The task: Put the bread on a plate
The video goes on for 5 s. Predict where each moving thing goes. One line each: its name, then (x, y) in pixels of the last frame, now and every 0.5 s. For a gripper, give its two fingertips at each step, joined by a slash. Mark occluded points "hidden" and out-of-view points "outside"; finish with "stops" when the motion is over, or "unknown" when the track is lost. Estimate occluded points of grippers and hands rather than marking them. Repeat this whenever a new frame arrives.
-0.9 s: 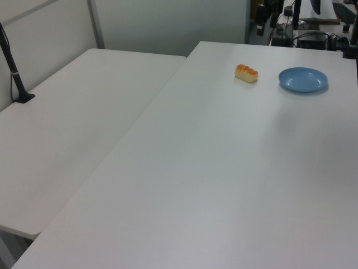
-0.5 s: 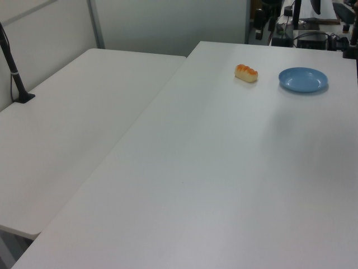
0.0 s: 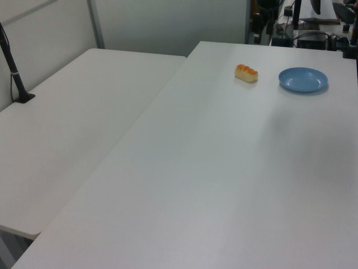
bread roll: (246, 73) (246, 73) (246, 73) (246, 73) (246, 73) (244, 73) (244, 65) (251, 44) (265, 34) (284, 45) (294, 65)
gripper: (268, 36)/(257, 44) (265, 33)/(253, 41) (263, 41)/(249, 49) (263, 55)/(248, 62) (257, 64)/(242, 71) (251, 73)/(236, 79) (245, 70)/(239, 73) (252, 46)/(247, 49) (267, 34)/(262, 37) (287, 50)/(284, 53) (295, 70)/(292, 74)

